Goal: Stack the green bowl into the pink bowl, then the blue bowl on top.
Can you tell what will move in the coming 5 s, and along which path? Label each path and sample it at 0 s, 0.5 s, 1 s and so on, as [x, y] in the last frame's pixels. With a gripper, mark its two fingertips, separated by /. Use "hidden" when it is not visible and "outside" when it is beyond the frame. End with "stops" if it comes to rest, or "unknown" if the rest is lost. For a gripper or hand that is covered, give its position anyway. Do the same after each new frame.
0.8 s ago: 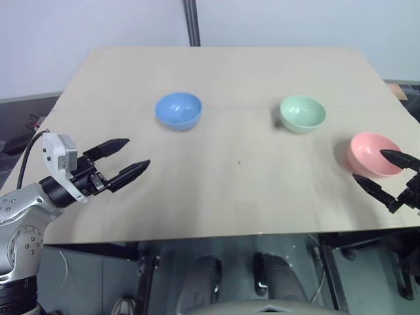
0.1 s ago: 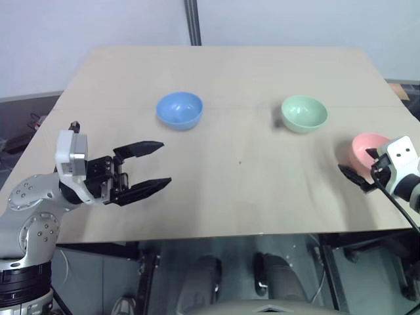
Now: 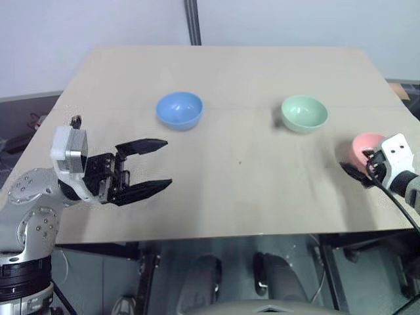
pink bowl: [375, 155] [320, 150] [261, 152] [259, 152] [257, 152] stops
green bowl: [303, 114] [303, 114] [303, 114] [300, 106] [297, 99] [279, 101] [260, 136] [258, 150] stops
blue bowl: [178, 111] [178, 111] [178, 111] [178, 111] [178, 111] [178, 111] [178, 111] [176, 109] [211, 101] [249, 126] [257, 144]
left gripper: [168, 142]/[173, 180] [168, 145]/[175, 180] [167, 151]/[176, 181] [165, 151]/[177, 179] [162, 150]/[178, 177] [152, 141]/[175, 163] [145, 122]/[169, 137] [165, 118]/[179, 128] [213, 120]/[220, 127] [242, 118]/[245, 136] [206, 124]/[216, 145]
right gripper: [362, 152]/[339, 162] [308, 157]/[294, 165] [249, 167]/[243, 173] [261, 146]/[254, 151] [273, 124]/[265, 130] [271, 117]/[262, 125] [257, 116]/[245, 140] [264, 108]/[248, 137] [286, 107]/[265, 133] [306, 111]/[282, 134] [319, 137]/[297, 159]

